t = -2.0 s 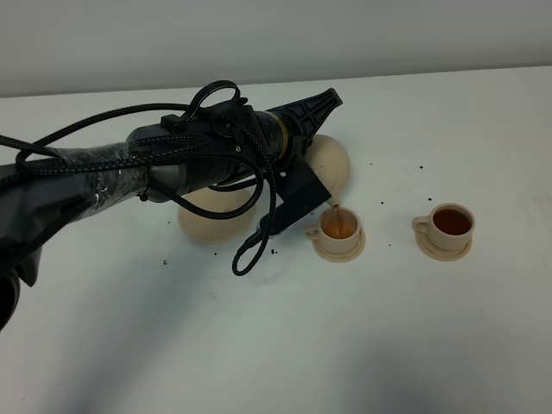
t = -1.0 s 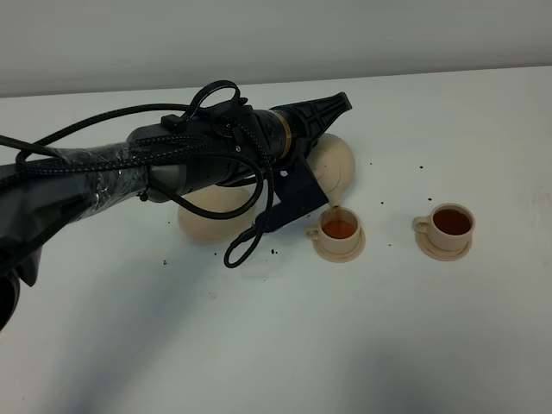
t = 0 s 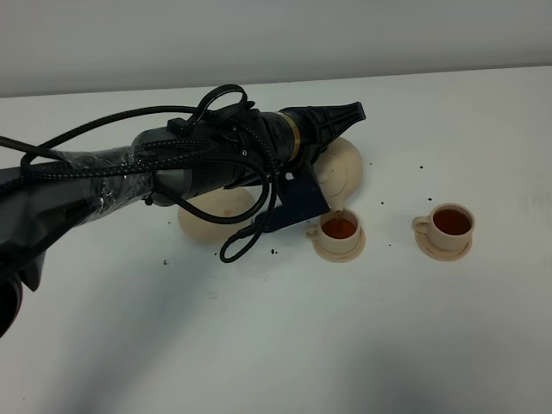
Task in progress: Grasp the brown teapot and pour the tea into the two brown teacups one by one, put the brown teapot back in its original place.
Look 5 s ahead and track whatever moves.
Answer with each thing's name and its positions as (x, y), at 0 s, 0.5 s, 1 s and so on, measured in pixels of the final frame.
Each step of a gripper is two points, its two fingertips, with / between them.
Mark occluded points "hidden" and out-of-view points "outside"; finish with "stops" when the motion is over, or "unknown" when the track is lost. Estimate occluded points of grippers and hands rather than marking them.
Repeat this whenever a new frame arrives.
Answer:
brown teapot: (332, 168) (332, 168) (332, 165) (330, 162) (329, 163) (329, 163) (329, 163) (326, 170) (321, 173) (297, 167) (237, 163)
black robot gripper: (323, 137)/(316, 146) (323, 137)/(316, 146) (322, 133)/(315, 142) (320, 130)/(314, 140) (319, 131)/(313, 141) (319, 131)/(313, 141) (319, 131)/(313, 141) (315, 140)/(308, 149) (306, 148)/(298, 155) (273, 158)/(270, 165) (208, 181)/(216, 186)

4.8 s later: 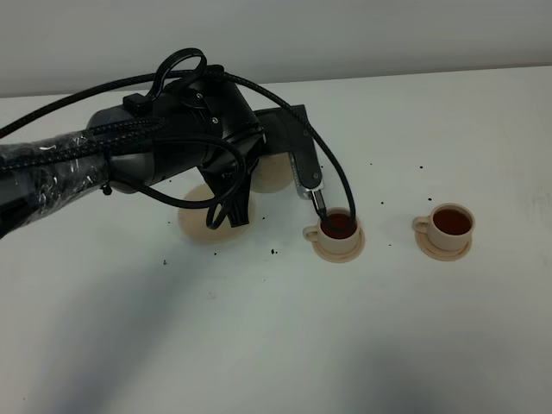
brown teapot: (267, 161) (223, 171) (203, 182) (204, 185) (210, 197) (212, 202) stops
black robot gripper: (235, 171)/(241, 179) (194, 194)/(203, 198) (176, 211)/(184, 215) (182, 216)/(193, 219) (190, 227)/(201, 230) (191, 233)/(206, 236) (165, 239)/(196, 244) (136, 247)/(179, 254) outside outside outside

